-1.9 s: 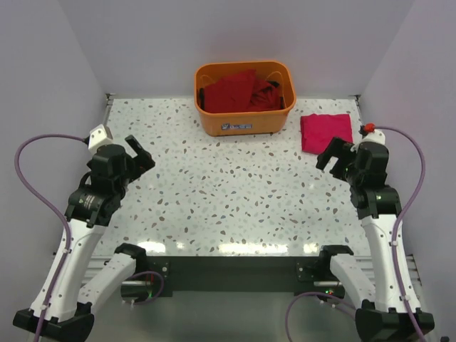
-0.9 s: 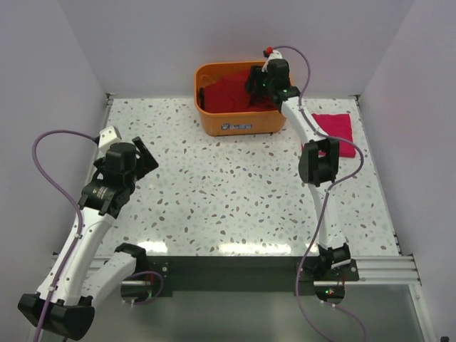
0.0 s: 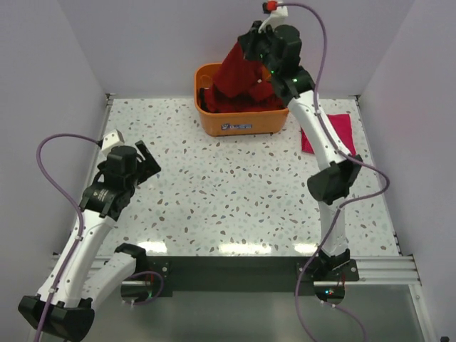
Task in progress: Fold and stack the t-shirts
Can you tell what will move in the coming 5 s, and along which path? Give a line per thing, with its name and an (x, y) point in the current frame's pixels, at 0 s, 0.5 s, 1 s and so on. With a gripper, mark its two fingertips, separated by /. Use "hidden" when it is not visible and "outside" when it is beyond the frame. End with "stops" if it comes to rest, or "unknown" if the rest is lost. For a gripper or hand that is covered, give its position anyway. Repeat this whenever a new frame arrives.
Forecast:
dark red t-shirt: (240, 77) (255, 98) (233, 200) (239, 220) (242, 219) (242, 219) (244, 211) (253, 154) (254, 118) (259, 132) (266, 125)
robot's left gripper: (131, 174)/(154, 160) (132, 173)/(155, 160) (133, 175)/(155, 161) (149, 195)/(171, 184) (175, 233)/(196, 228) (179, 253)/(199, 252) (189, 241)/(189, 241) (175, 122)/(175, 122) (119, 82)/(119, 82) (138, 71)/(138, 71) (163, 57)/(163, 57)
robot's right gripper: (240, 36)/(240, 36) outside (258, 63)/(258, 63) (319, 176)/(319, 176) (321, 174)/(321, 174) (319, 174)/(319, 174) (318, 173)/(318, 173) (357, 98)/(357, 98) (410, 58)/(410, 58) (396, 52)/(396, 52) (405, 41)/(405, 41)

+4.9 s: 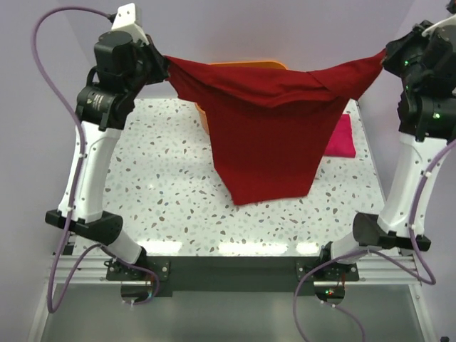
dark red t-shirt: (269, 121) (242, 156) (227, 184) (227, 185) (225, 187) (224, 194) (227, 207) (230, 220) (226, 207) (226, 193) (226, 187)
robot's left gripper: (166, 59)/(166, 59) (132, 108)/(132, 108) (99, 175)/(117, 157) (160, 179)/(182, 168) (164, 205)/(185, 195) (156, 183)/(177, 173) (163, 180)/(185, 171) (161, 200)/(183, 191) (171, 163)/(191, 156) (179, 136)/(199, 130) (178, 183)/(201, 178)
robot's right gripper: (395, 41)/(395, 41) (349, 145)/(349, 145) (288, 203)/(302, 212) (261, 178)/(283, 182) (252, 168)/(273, 170) (240, 221)/(262, 217) (240, 185)/(264, 183) (268, 198)/(292, 198) (276, 205)/(292, 205) (283, 178)/(299, 181) (261, 197)/(281, 196)

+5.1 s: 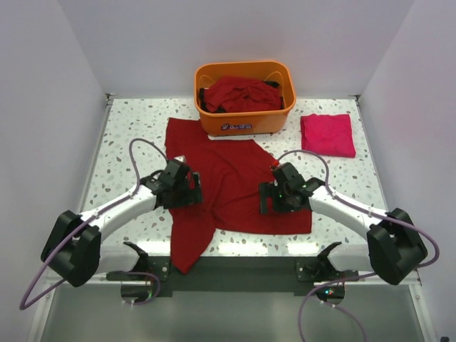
dark red t-shirt: (225, 187) (228, 180) (232, 174) (232, 174) (231, 174) (228, 173) (227, 172) (228, 170) (228, 168) (244, 148) (244, 160)
robot's left gripper: (180, 204)/(203, 199) (193, 187)/(215, 182) (168, 181)/(190, 173) (164, 209)/(178, 201) (172, 212)/(172, 212) (169, 195)/(169, 195) (177, 191)/(177, 191) (174, 199)/(174, 199) (171, 196)/(171, 196) (138, 134)/(138, 134) (65, 100)/(65, 100)
robot's right gripper: (260, 210)/(283, 209) (272, 187)/(293, 192) (278, 179)/(300, 183) (281, 179)/(303, 184) (284, 182)/(307, 186) (288, 184)/(311, 188) (299, 178)/(322, 186) (307, 196)/(325, 206) (320, 191)/(320, 191) (361, 131)/(361, 131) (424, 120)/(424, 120)

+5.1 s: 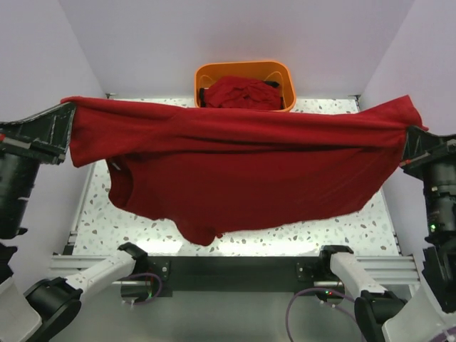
dark red t-shirt: (244, 162) (235, 201) (233, 196) (234, 191) (235, 186) (234, 185) (233, 182) (233, 176) stops
robot's left gripper: (75, 98)/(75, 98) (154, 137)/(175, 128) (151, 163)/(174, 153) (167, 197)/(188, 188) (174, 170)/(194, 161) (166, 185)/(187, 176) (169, 196)/(190, 188) (169, 184)/(190, 176) (159, 228)/(182, 218) (158, 235)/(175, 227) (166, 233)/(176, 228)
robot's right gripper: (414, 121)/(414, 121) (318, 158)/(331, 165) (299, 167)/(322, 175) (284, 192)/(306, 197) (291, 161)/(312, 168) (292, 172)/(315, 178) (284, 188)/(307, 192) (287, 171)/(309, 176) (291, 173)/(315, 179) (291, 175)/(314, 181) (295, 176)/(318, 182)

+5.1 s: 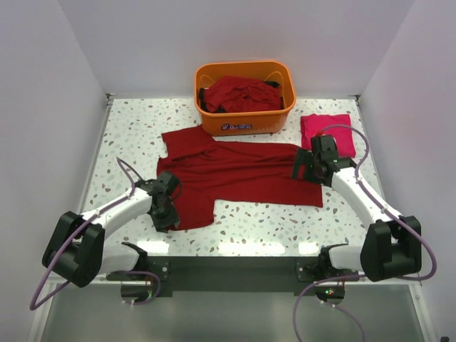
dark red t-shirt: (232, 174) (232, 173) (232, 173) (232, 170) (228, 158) (231, 161) (237, 199) (242, 209) (243, 203) (245, 204) (247, 209)
robot's left gripper: (168, 232)/(175, 228) (174, 227)/(174, 227) (172, 218)/(172, 218) (171, 211)/(171, 211) (148, 148)/(148, 148) (43, 110)/(43, 110) (58, 91)/(58, 91) (166, 122)/(166, 122) (178, 124)/(178, 124) (171, 147)/(171, 147) (176, 183)/(176, 183)
robot's right gripper: (295, 176)/(319, 181) (306, 187)/(329, 198) (305, 196)/(321, 206) (312, 199)/(312, 199) (338, 145)/(338, 145) (401, 129)/(401, 129) (397, 132)/(397, 132) (329, 147)/(329, 147) (315, 138)/(315, 138) (318, 137)/(318, 137) (321, 143)/(321, 143)

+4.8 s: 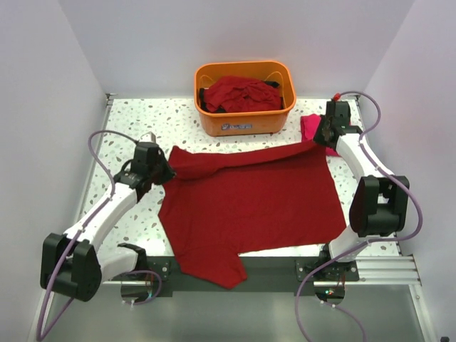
dark red t-shirt: (247, 207) (247, 211) (247, 212) (247, 212) (243, 209) (233, 199) (227, 179) stops
robot's left gripper: (175, 172)/(175, 172) (173, 188)/(173, 188) (174, 213)/(176, 212) (166, 203)/(186, 190) (180, 183)/(200, 172) (167, 163)/(185, 151) (164, 143)/(181, 132) (151, 151)/(170, 139) (162, 205)/(184, 193) (165, 234)/(177, 225) (174, 225)/(175, 224)
robot's right gripper: (319, 139)/(319, 139) (322, 145)/(322, 145) (325, 168)/(326, 169) (312, 162)/(336, 169) (289, 173)/(311, 178) (276, 166)/(297, 169) (272, 153)/(292, 157) (272, 153)/(293, 157) (284, 163)/(307, 169) (294, 184)/(317, 193) (298, 201)/(321, 212)

